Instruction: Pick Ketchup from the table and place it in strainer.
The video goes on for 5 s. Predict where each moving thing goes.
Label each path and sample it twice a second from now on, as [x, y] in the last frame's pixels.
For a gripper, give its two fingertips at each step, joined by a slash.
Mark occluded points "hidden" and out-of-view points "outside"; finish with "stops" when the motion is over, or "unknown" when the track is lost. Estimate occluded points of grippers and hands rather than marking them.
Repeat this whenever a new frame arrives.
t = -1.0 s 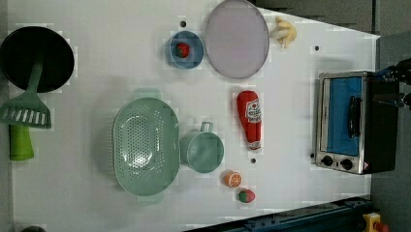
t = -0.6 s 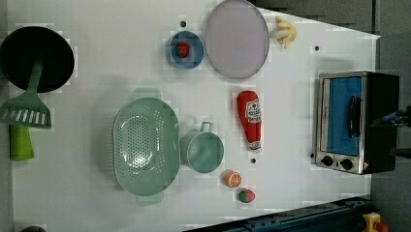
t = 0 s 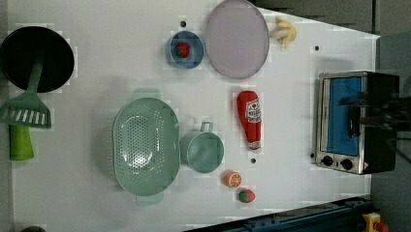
red ketchup bottle: [250, 118] [250, 118] [250, 118] [250, 118] [250, 118] [263, 116] [307, 108] [286, 108] [196, 147] [168, 146] [143, 144]
black robot gripper: [340, 102]/[360, 120] [293, 113]/[309, 120] [263, 116]/[278, 117] [246, 121]/[261, 121] [238, 120]/[252, 120] [251, 118]/[263, 118] [292, 108]/[304, 111] [269, 110]/[282, 113] [180, 148]/[192, 150] [160, 144]/[174, 145] [145, 138]/[161, 138]

